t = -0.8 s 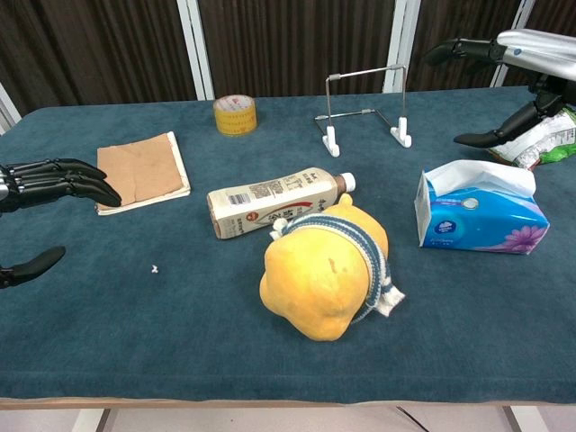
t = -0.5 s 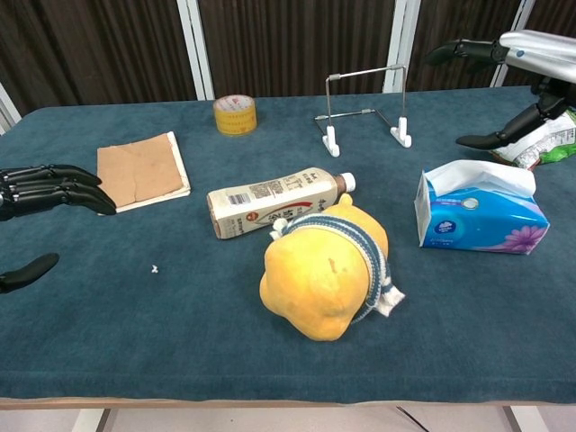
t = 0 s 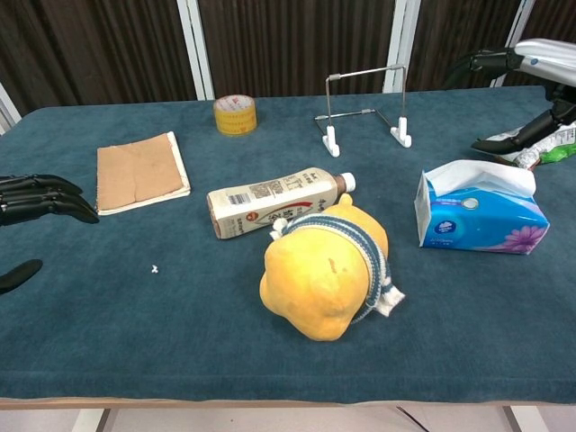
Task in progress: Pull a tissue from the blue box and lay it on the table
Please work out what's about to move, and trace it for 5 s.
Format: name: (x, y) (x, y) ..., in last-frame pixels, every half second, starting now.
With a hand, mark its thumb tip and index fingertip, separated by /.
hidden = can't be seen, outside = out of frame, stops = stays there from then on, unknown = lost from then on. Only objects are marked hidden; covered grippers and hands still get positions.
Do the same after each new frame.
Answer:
white tissue: (481, 178) (481, 178) (481, 178) (481, 178) (484, 179) (486, 176) (514, 142) (556, 143) hidden hidden (573, 299)
blue tissue box: (481, 213) (481, 213) (481, 213) (481, 213) (481, 213) (481, 213) (490, 214) (495, 216) stops
right robot hand: (473, 145)/(445, 86) (518, 170)/(489, 120) (537, 186)/(509, 144) (525, 185)/(507, 159) (523, 179)/(517, 167) (523, 169)/(521, 163) (566, 106)/(564, 98) outside outside outside outside

